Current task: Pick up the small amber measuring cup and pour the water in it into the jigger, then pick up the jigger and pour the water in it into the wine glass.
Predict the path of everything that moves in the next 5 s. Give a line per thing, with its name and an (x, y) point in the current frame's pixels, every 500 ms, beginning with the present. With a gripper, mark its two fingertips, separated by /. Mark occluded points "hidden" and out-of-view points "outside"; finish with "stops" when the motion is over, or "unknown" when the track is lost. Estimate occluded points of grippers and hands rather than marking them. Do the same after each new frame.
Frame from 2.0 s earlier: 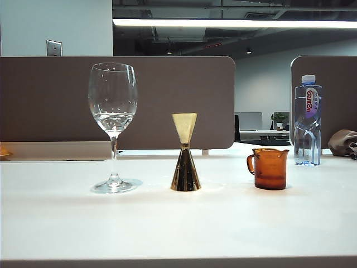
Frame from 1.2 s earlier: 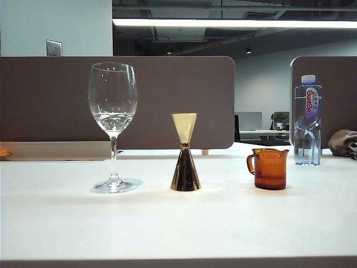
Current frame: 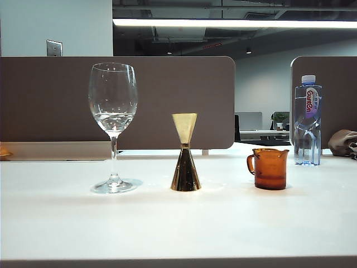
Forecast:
robot's right gripper: outside outside outside outside outside outside outside outside outside outside (321, 110)/(326, 111)

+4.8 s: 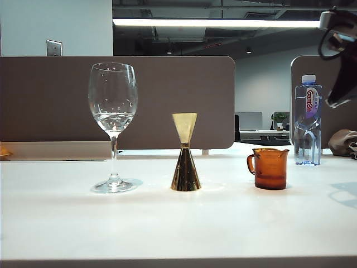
small amber measuring cup: (269, 169) (269, 169) (269, 169) (269, 169) (269, 169) (274, 166) (276, 166) (278, 167) stops
robot's right gripper: (328, 101)/(330, 101) (325, 141)/(334, 142) (284, 174)/(307, 173) (266, 176)/(292, 175) (256, 170)/(281, 171) (252, 170)/(270, 170) (252, 171)/(270, 171) (258, 172)/(283, 172) (257, 178)/(290, 177) (263, 183)/(295, 182) (260, 172)/(288, 172)

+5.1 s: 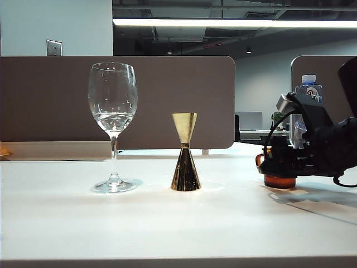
small amber measuring cup: (279, 168) (277, 167) (276, 167) (284, 152) (273, 106) (230, 72) (205, 81) (205, 86) (206, 86) (199, 83) (194, 74)
robot's right gripper: (260, 171)/(288, 171) (260, 167)/(284, 167) (263, 169)/(282, 170) (269, 159)/(290, 158) (258, 110)/(279, 110) (218, 79)/(237, 74) (191, 92)/(206, 80) (198, 99)/(207, 82) (200, 101)/(206, 82) (194, 101)/(197, 82) (190, 91)/(191, 70)

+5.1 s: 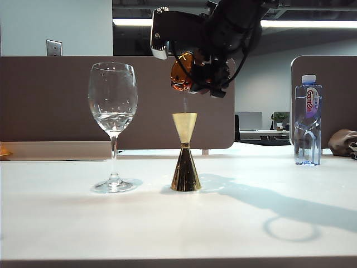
small amber measuring cup: (194, 73) (191, 68) (186, 68) (184, 61) (200, 67) (217, 73) (239, 107) (263, 148) (269, 167) stops
robot's right gripper: (189, 90)/(190, 69) (187, 86)/(186, 65) (185, 86)/(180, 64) (183, 79)/(178, 56) (183, 79)/(178, 56) (202, 81)/(212, 65) (252, 132)/(275, 129) (253, 151)/(276, 153) (256, 168)/(279, 169) (252, 167)/(283, 169) (253, 146)/(296, 149)

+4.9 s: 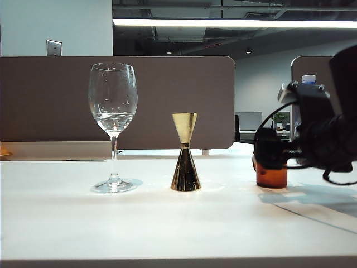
robot's right gripper: (254, 160)/(296, 163) (230, 116)/(270, 122) (174, 130)/(213, 135) (165, 147)/(194, 149) (171, 143)/(191, 145) (174, 145)/(190, 146) (177, 154)/(190, 154) (177, 154)/(189, 155) (176, 154)/(190, 155) (174, 149)/(187, 150) (178, 147)/(184, 148)

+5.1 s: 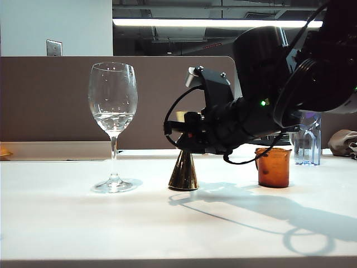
gold metal jigger: (186, 151) (181, 124) (164, 73) (152, 59) (149, 56) (148, 54) (148, 43) (149, 31) (148, 17) (178, 41) (194, 93)
robot's right gripper: (178, 147)/(184, 148) (174, 124)/(179, 124) (155, 70)/(159, 70) (142, 58)/(146, 57) (142, 62)/(145, 59) (142, 60)/(143, 56) (141, 61)/(142, 57) (141, 42)/(140, 37) (136, 20)/(135, 15) (172, 38)/(175, 35) (186, 92)/(191, 91)

